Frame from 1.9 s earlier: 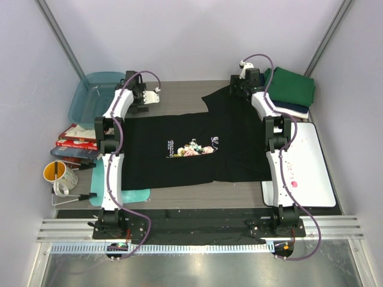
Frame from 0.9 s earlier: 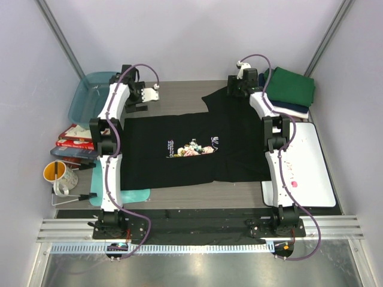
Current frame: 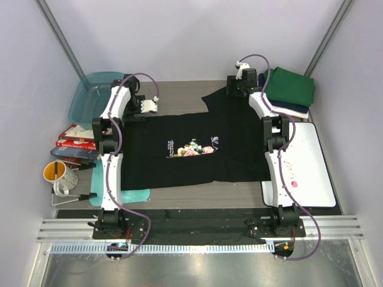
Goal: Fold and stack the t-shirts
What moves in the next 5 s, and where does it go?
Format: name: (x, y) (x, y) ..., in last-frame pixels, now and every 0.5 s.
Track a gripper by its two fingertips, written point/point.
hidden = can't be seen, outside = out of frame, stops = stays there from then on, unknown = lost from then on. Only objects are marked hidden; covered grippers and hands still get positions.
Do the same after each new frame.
black t-shirt with floral print: (202, 144) (202, 144) (201, 143) (201, 142) (200, 143) (199, 145) (199, 150) (199, 155) (199, 159) stops
robot's left gripper: (130, 111)/(130, 125) (130, 113)/(130, 125) (130, 122)/(130, 122) (130, 122)/(130, 122) (130, 120)/(130, 120) (126, 119)/(126, 119) (124, 129)/(124, 129) (124, 135)/(124, 135) (123, 143)/(123, 143) (126, 148)/(126, 148) (127, 147)/(121, 157)
robot's right gripper: (225, 91)/(236, 90) (225, 91)/(236, 90) (230, 92)/(231, 91) (230, 92)/(230, 92) (229, 85)/(229, 85) (234, 97)/(234, 97) (244, 115)/(244, 115) (251, 137)/(251, 137) (256, 145)/(256, 145) (256, 151)/(256, 151) (253, 165)/(251, 158)

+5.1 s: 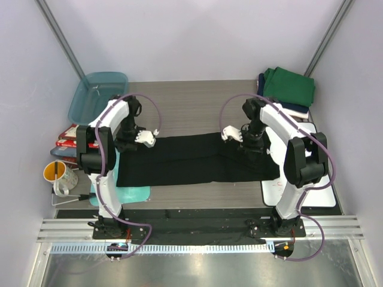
robot's left gripper: (126, 142)/(121, 152) (132, 133)/(129, 144) (134, 131)/(131, 143) (135, 131)/(132, 143) (136, 132)/(133, 144) (137, 132)/(134, 144) (138, 134)/(134, 145) (138, 133)/(134, 145) (138, 130)/(133, 142) stops
robot's right gripper: (252, 160)/(251, 154) (239, 144)/(240, 139) (233, 147)/(233, 142) (232, 145)/(232, 140) (233, 143)/(233, 143) (229, 149)/(229, 149) (225, 172)/(224, 169) (237, 175)/(237, 167) (245, 175)/(245, 165) (244, 176)/(245, 166) (246, 180)/(246, 171)

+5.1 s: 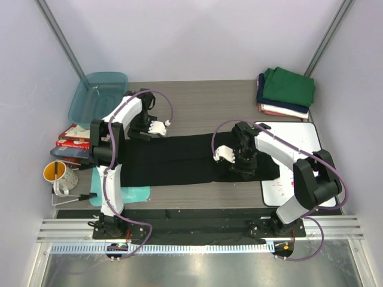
black t-shirt with floral print: (199, 158) (199, 158) (199, 158) (200, 159) (200, 159) (200, 159) (200, 159) (200, 159) (199, 154) (198, 142) (199, 140)
robot's left gripper: (137, 128)/(133, 140) (136, 128)/(132, 140) (135, 127)/(131, 139) (135, 127)/(131, 139) (139, 123)/(137, 136) (139, 126)/(137, 138) (145, 139)/(141, 148) (144, 148)/(144, 148) (144, 156)/(144, 156) (160, 161)/(160, 161) (169, 159)/(169, 160)
robot's right gripper: (246, 178)/(246, 172) (248, 171)/(248, 171) (256, 179)/(256, 179) (255, 172)/(255, 164) (248, 124)/(251, 117) (244, 138)/(245, 133) (245, 146)/(246, 141) (243, 145)/(244, 143) (240, 134)/(241, 133) (227, 103)/(227, 101) (218, 97)/(226, 88)

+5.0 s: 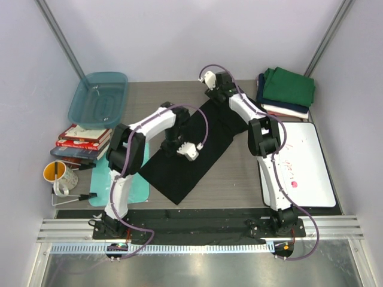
black t-shirt with floral print: (199, 140) (200, 139) (200, 139) (199, 138) (196, 137) (196, 137) (196, 137) (196, 137) (199, 140) (207, 148) (207, 148)
robot's left gripper: (169, 156)/(168, 157) (159, 126)/(159, 126) (155, 124)/(155, 124) (155, 130)/(155, 130) (153, 139)/(153, 139) (146, 126)/(146, 126) (140, 115)/(140, 115) (147, 114)/(147, 114) (150, 122)/(150, 122) (155, 130)/(155, 130) (170, 146)/(166, 166)
robot's right gripper: (219, 98)/(227, 88) (246, 98)/(246, 98) (241, 101)/(241, 101) (232, 92)/(232, 92) (216, 90)/(222, 84) (235, 81)/(235, 81) (200, 152)/(200, 152) (201, 166)/(201, 166) (213, 174)/(213, 174) (233, 177)/(233, 176) (238, 186)/(234, 165)

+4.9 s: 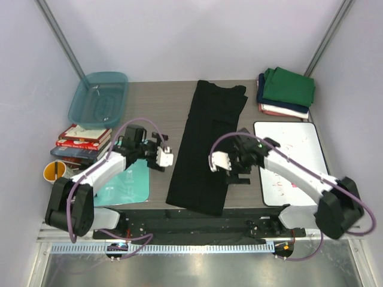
robot's left gripper: (168, 140)/(166, 160) (177, 171)/(167, 189) (175, 193)/(163, 211) (176, 192)/(165, 209) (177, 176)/(167, 192) (175, 186)/(164, 201) (175, 192)/(168, 204) (174, 195)/(169, 202) (171, 200)/(171, 200) (171, 200)/(171, 200) (176, 184)/(176, 184)
robot's right gripper: (237, 183)/(235, 162) (239, 201)/(227, 184) (234, 216)/(220, 202) (227, 212)/(216, 198) (227, 212)/(216, 198) (227, 212)/(216, 198) (227, 212)/(217, 199) (224, 211)/(216, 200) (220, 209)/(219, 207) (218, 205)/(218, 205) (222, 195)/(222, 195)

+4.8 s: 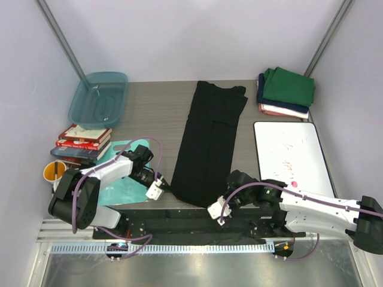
black t-shirt with floral print: (208, 145) (210, 134) (212, 128) (212, 124) (212, 123) (212, 123) (212, 123) (212, 123) (212, 124) (205, 132) (200, 144)
robot's left gripper: (174, 192)/(174, 192) (180, 166)/(180, 166) (184, 139)/(184, 139) (189, 125)/(189, 125) (192, 107)/(189, 121) (181, 107)/(181, 120) (179, 153)/(173, 166) (186, 153)/(180, 164) (186, 149)/(186, 150) (177, 160)/(177, 160) (174, 168)/(174, 168)
robot's right gripper: (220, 201)/(220, 201) (224, 175)/(224, 175) (226, 151)/(226, 151) (227, 140)/(227, 140) (230, 135)/(234, 119) (235, 123)/(242, 109) (220, 168)/(220, 151) (221, 172)/(222, 156) (223, 160)/(223, 158) (221, 165)/(221, 165) (223, 176)/(223, 176)

